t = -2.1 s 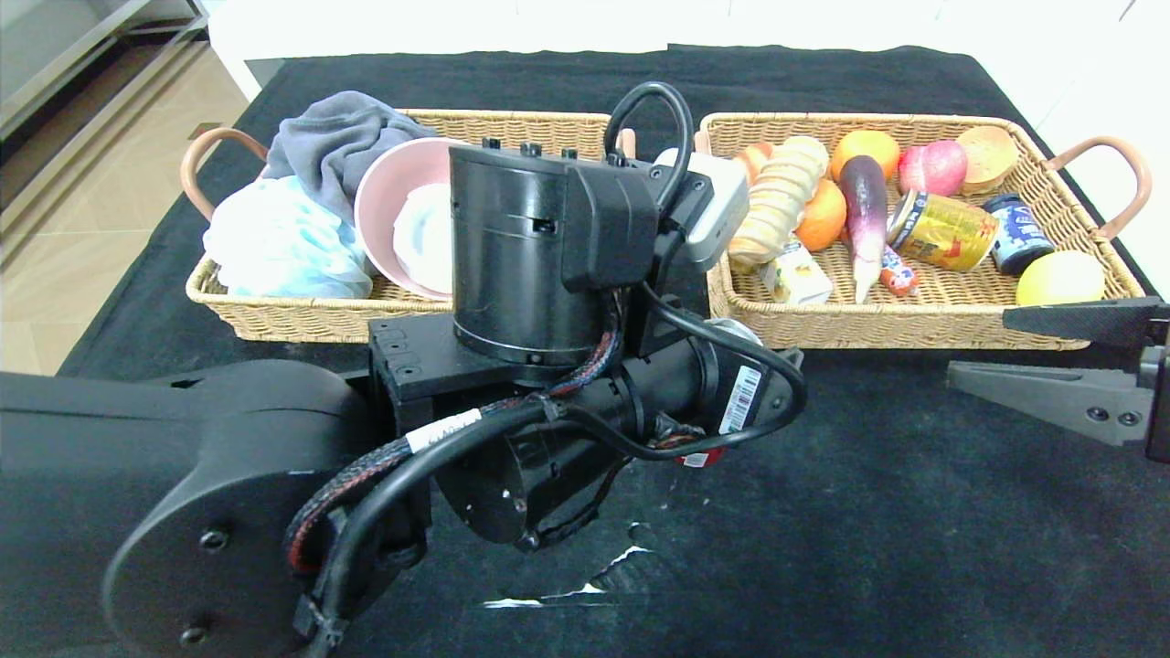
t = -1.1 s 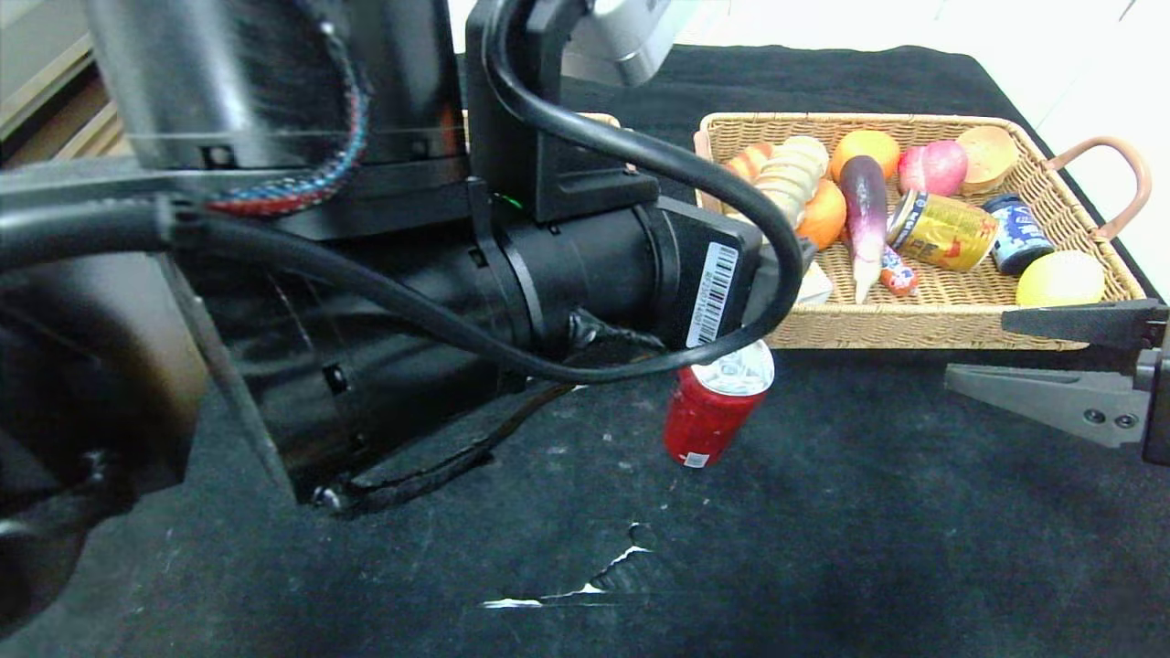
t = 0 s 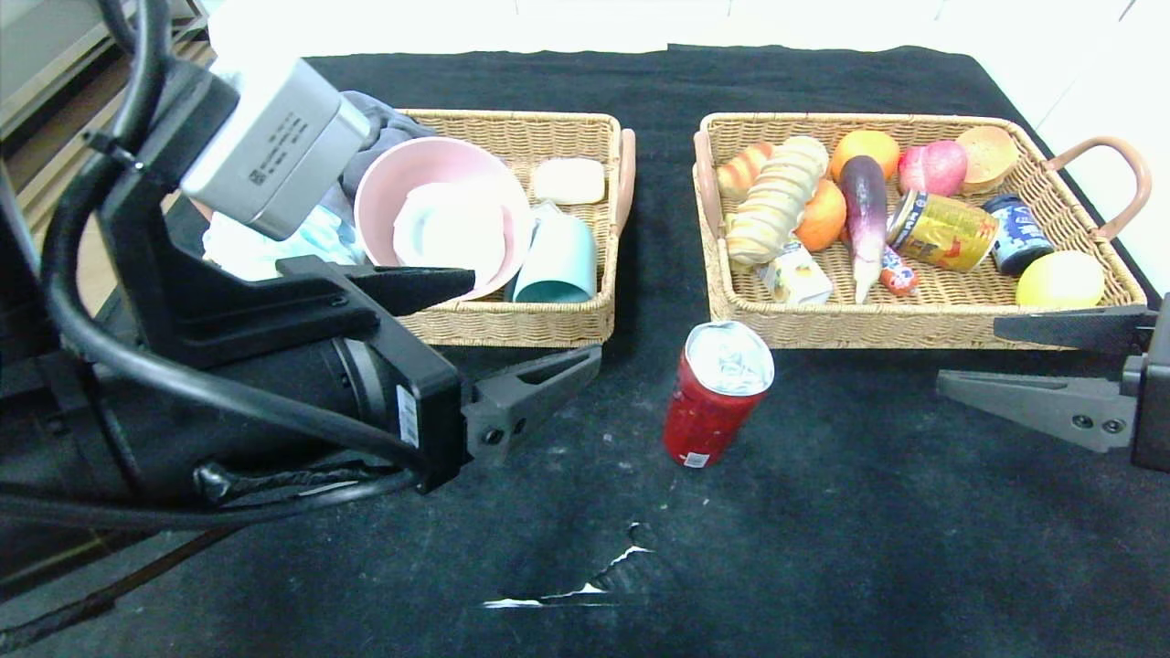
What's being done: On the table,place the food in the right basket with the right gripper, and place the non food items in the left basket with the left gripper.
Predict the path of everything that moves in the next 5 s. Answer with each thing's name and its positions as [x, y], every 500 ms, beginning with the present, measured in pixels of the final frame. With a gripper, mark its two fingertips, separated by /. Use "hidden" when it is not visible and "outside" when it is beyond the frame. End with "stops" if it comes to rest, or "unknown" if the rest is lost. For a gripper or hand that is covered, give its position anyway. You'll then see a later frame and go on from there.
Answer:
left gripper: [601, 351]/[475, 278] [520, 412]/[412, 311] [479, 419]/[371, 316] [477, 420]/[369, 317] [475, 421]/[367, 318] [473, 422]/[365, 318] [468, 422]/[360, 316] stops
right gripper: [936, 380]/[993, 325] [926, 388]/[981, 333] [916, 395]/[971, 340] [862, 423]/[922, 354] [809, 451]/[873, 367] [754, 472]/[823, 377] [695, 468]/[770, 372] [655, 456]/[732, 365] [651, 433]/[722, 353] [648, 409]/[713, 342] [645, 395]/[707, 335]

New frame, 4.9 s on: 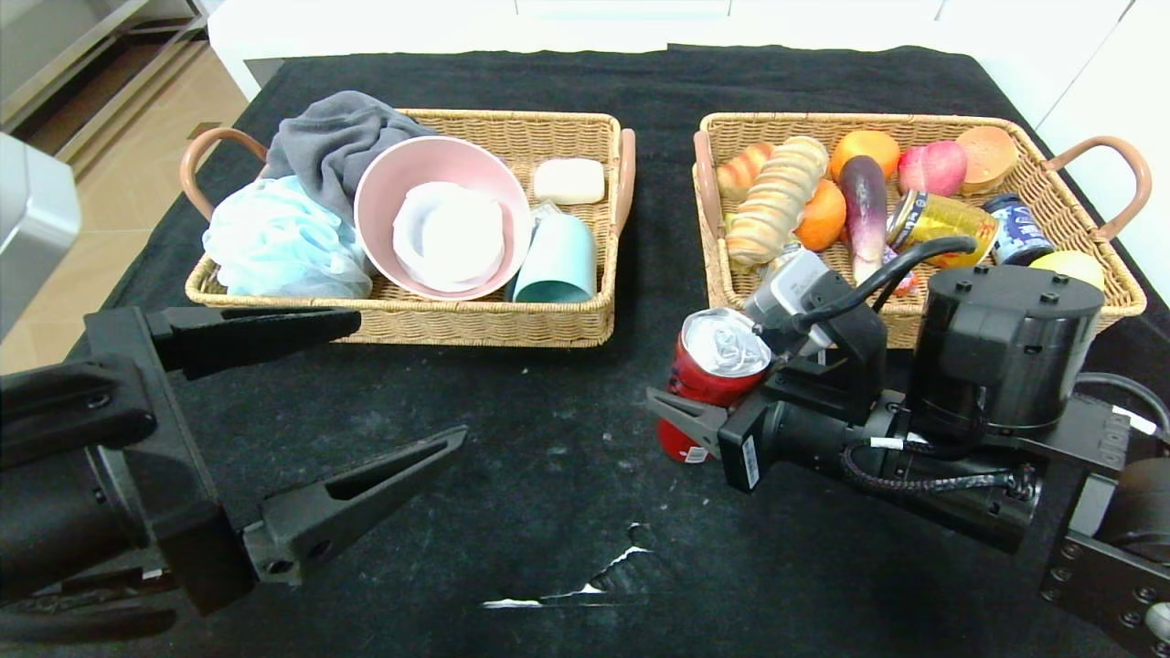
red soda can: [711, 384] [712, 382] [725, 351] [764, 249] [870, 136] [961, 121] [1002, 154] [997, 183] [982, 220] [993, 245] [1007, 269]
right gripper: [645, 395]/[707, 334] [647, 393]/[709, 334] [656, 363]/[719, 305] [684, 263]/[748, 214] [793, 135]/[838, 102] [890, 115]/[926, 86] [940, 143]/[970, 116] [938, 173]/[971, 143] [935, 183]/[972, 148] [946, 181]/[992, 147] [960, 176]/[1015, 146]

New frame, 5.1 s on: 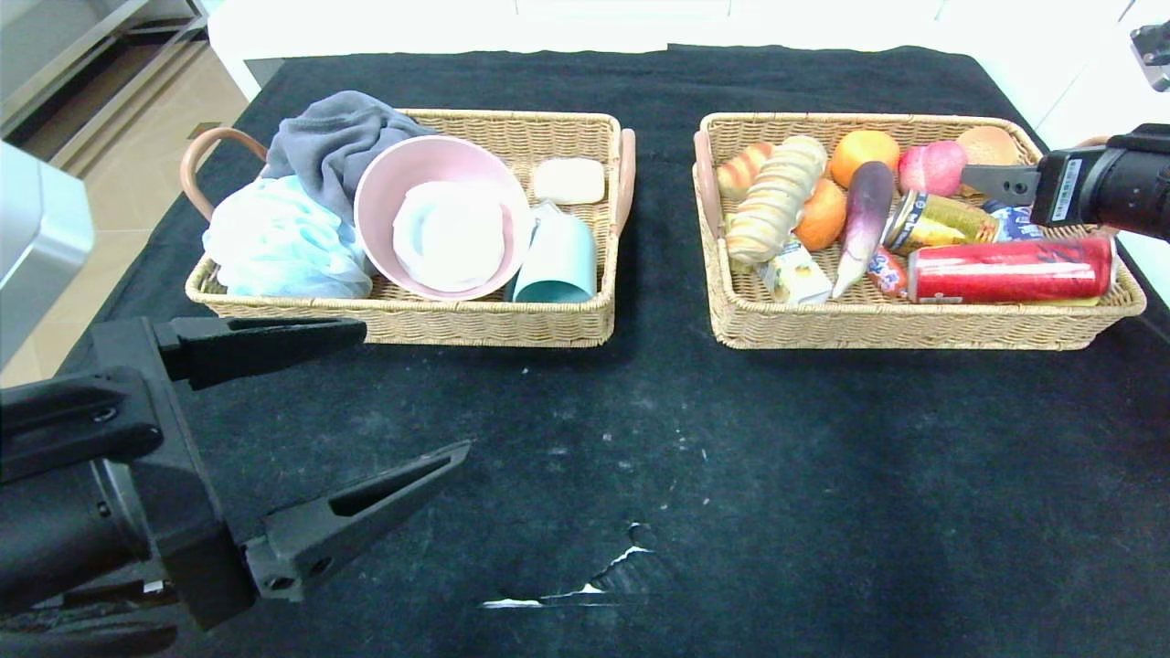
left gripper: [470, 444]/[367, 329] [469, 442]/[365, 327] [460, 438]/[355, 324] [401, 420]/[286, 315] [347, 420]/[230, 320] outside outside outside outside outside outside
right gripper: [962, 175]/[1018, 146] [963, 175]/[1023, 147] [966, 183]/[1033, 156] [983, 243]/[1071, 212] [1007, 281]/[1108, 245] outside outside outside outside outside outside

